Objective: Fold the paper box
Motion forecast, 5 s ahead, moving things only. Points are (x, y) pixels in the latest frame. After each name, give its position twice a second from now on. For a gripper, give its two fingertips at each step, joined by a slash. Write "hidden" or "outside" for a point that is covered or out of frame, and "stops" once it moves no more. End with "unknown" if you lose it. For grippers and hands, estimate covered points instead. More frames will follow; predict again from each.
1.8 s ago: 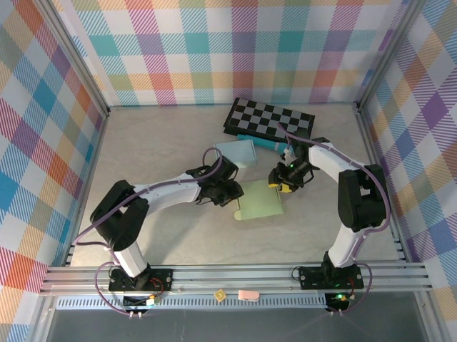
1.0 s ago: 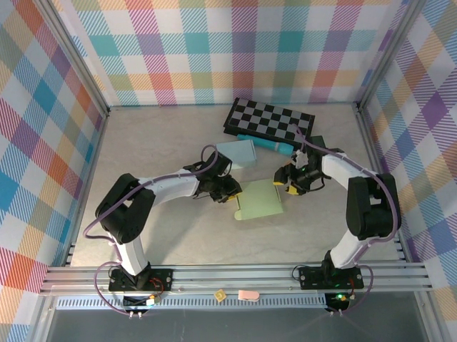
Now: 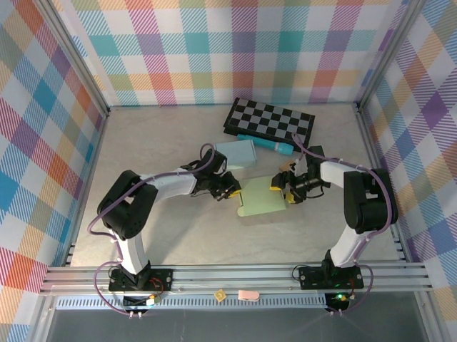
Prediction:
light green paper box: (261, 196) (259, 190) (258, 186) (259, 189) (261, 191) (262, 191) (261, 189) (257, 189) (251, 189) (247, 189) (246, 190)
robot's left gripper: (237, 192)/(239, 191) (233, 190)/(235, 189) (227, 173)/(233, 170) (245, 187)/(251, 196) (243, 193)/(249, 210) (246, 193)/(252, 208) (243, 190)/(248, 201) (242, 192)/(246, 202) (236, 189)/(239, 200) (229, 189)/(232, 199) (229, 189)/(232, 199)
robot's right gripper: (270, 189)/(281, 198) (265, 182)/(272, 192) (265, 176)/(270, 185) (268, 184)/(273, 195) (269, 186)/(274, 198) (269, 186)/(274, 198) (271, 171)/(277, 189) (285, 155)/(294, 167) (278, 174)/(289, 173) (268, 175)/(276, 171) (266, 176)/(272, 173)

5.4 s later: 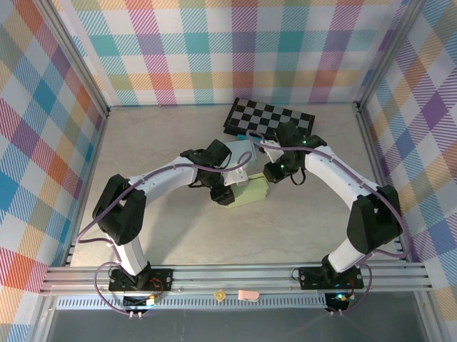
light green paper box: (246, 190) (245, 189) (244, 189) (243, 189) (242, 188) (241, 187) (241, 183) stops
robot's left gripper: (228, 190)/(231, 200) (228, 189)/(231, 199) (227, 188)/(231, 198) (227, 188)/(231, 197) (228, 181)/(234, 193) (227, 176)/(236, 188) (220, 165)/(231, 170) (211, 166)/(222, 170) (218, 164)/(225, 167) (220, 166)/(222, 166) (221, 168)/(222, 168)

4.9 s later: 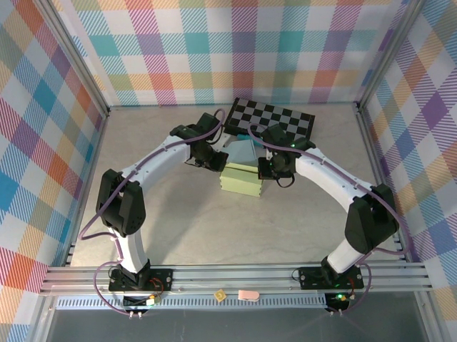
robot's left gripper: (221, 168)/(221, 168) (221, 169)/(222, 169) (222, 168)/(222, 168) (221, 170)/(222, 170) (222, 170)/(222, 170) (221, 171)/(221, 171) (223, 173)/(223, 173) (223, 173)/(223, 173) (223, 174)/(225, 175) (219, 175)/(229, 173) (214, 182)/(221, 167)
robot's right gripper: (264, 175)/(265, 175) (263, 174)/(263, 174) (262, 173)/(263, 173) (262, 177)/(262, 177) (262, 177)/(262, 177) (254, 184)/(270, 185) (254, 170)/(270, 185) (261, 165)/(262, 188) (263, 172)/(263, 186) stops

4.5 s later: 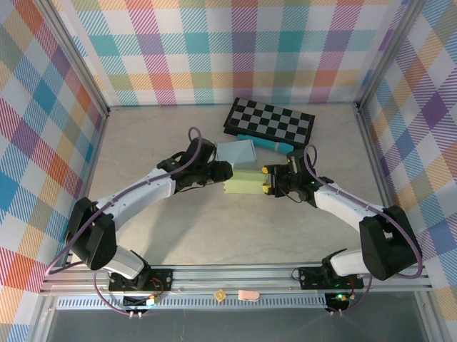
robot's left gripper: (218, 175)/(229, 173) (215, 182)/(221, 167) (227, 185)/(229, 171) (228, 182)/(229, 173) (227, 182)/(227, 175) (228, 181)/(227, 175) (228, 180)/(228, 175) (228, 181)/(228, 175) (228, 178)/(228, 178) (227, 185)/(228, 174) (222, 176)/(223, 163)
robot's right gripper: (263, 172)/(263, 185) (262, 172)/(263, 185) (262, 173)/(263, 185) (262, 173)/(263, 184) (262, 172)/(264, 186) (263, 167)/(266, 182) (264, 174)/(266, 183) (264, 176)/(266, 185) (264, 177)/(266, 186) (267, 170)/(271, 183) (255, 157)/(260, 180)

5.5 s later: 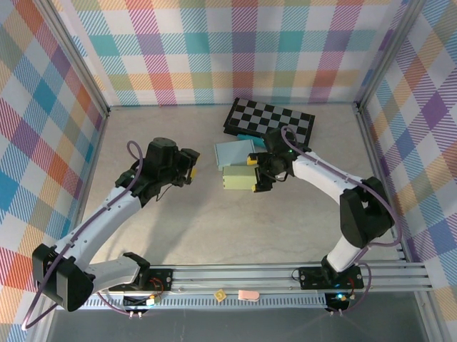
light green paper box: (244, 178) (242, 179) (243, 186) (245, 191) stops
robot's left gripper: (194, 169)/(198, 157) (199, 168)/(205, 158) (201, 164)/(207, 155) (200, 164)/(206, 155) (188, 183)/(197, 180) (169, 197)/(192, 191) (121, 183)/(149, 177) (137, 175)/(162, 171) (144, 168)/(167, 165) (145, 172)/(168, 169) (145, 172)/(168, 169)
robot's right gripper: (249, 166)/(253, 186) (244, 167)/(246, 180) (247, 184)/(252, 197) (254, 182)/(264, 202) (282, 163)/(301, 178) (313, 182)/(341, 188) (317, 184)/(344, 187) (313, 177)/(338, 180) (304, 167)/(327, 168) (306, 163)/(329, 165) (306, 163)/(330, 165)

